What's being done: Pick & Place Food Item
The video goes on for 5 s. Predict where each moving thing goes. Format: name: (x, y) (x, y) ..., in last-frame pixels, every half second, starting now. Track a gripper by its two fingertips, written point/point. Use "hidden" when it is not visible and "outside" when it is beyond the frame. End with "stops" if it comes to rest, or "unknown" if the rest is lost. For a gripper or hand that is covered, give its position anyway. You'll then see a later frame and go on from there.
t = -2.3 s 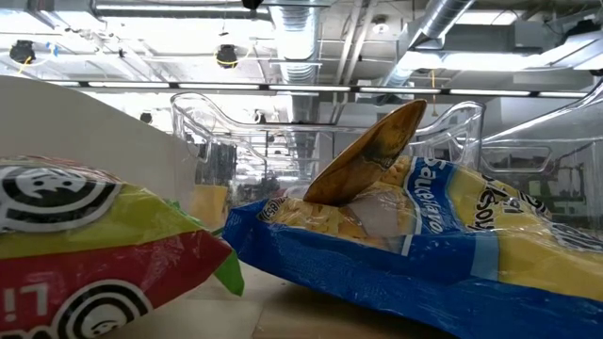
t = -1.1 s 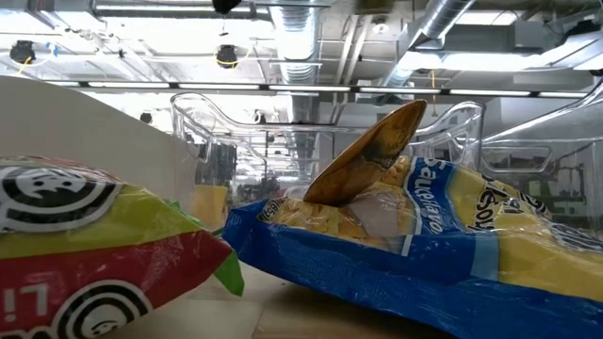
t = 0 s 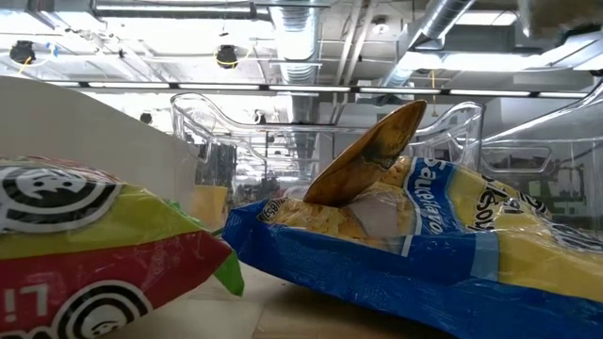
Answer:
clear spice jar with white lid: (561, 5) (563, 57) (567, 115) (570, 136) (579, 142) (588, 148) (595, 148) stops
right gripper: outside (509, 34)/(570, 0) (519, 73)/(577, 38) (524, 92)/(590, 57) (537, 98)/(596, 65) (550, 104)/(601, 72) (540, 100)/(601, 49) (530, 55)/(601, 0) outside outside outside

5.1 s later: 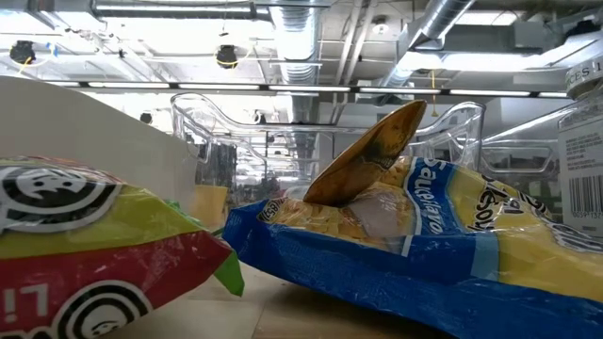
right gripper: outside outside (475, 24)/(528, 8) (467, 80)/(489, 71) (457, 125)/(477, 119) (445, 155)/(474, 151) (439, 168)/(470, 166) (440, 169)/(465, 167) (454, 174)/(468, 172) outside outside

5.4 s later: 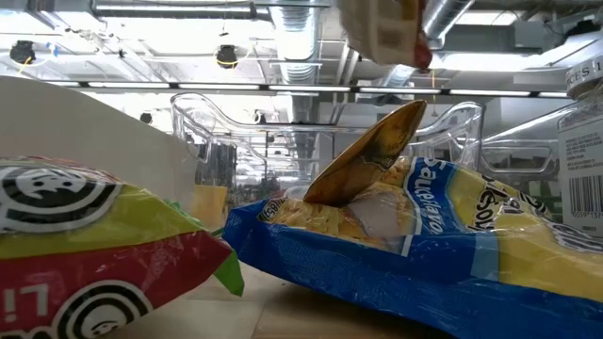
red and yellow noodle packet: (383, 14) (339, 40) (282, 77) (277, 107) (272, 137) (270, 162) (258, 182) (249, 190) stops
right gripper: outside outside (285, 51)/(298, 49) (280, 80)/(292, 78) (275, 109)/(286, 108) (271, 134)/(282, 135) (272, 145)/(273, 149) (288, 121)/(282, 126) outside outside outside

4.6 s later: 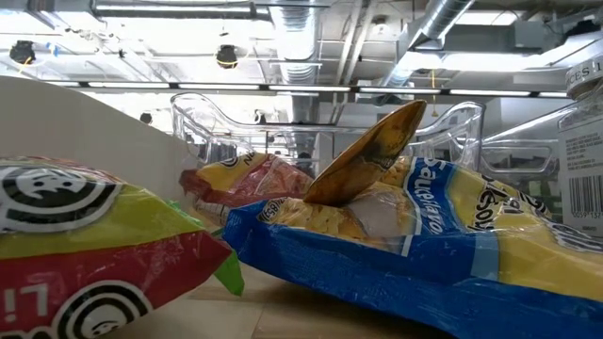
wooden spoon with green handle: (330, 176) (330, 176) (330, 176) (330, 176) (330, 176) (330, 176) (330, 176) (330, 176) (326, 181) (296, 208) (231, 229)
blue and yellow noodle packet: (441, 250) (441, 250) (441, 250) (441, 250) (441, 250) (441, 250) (441, 250) (441, 250) (440, 251) (441, 255) (464, 256)
left gripper: outside outside outside outside outside outside (367, 81)/(490, 0) (354, 122)/(476, 61) (335, 180)/(448, 151) (345, 189)/(412, 186) (382, 168)/(426, 168)

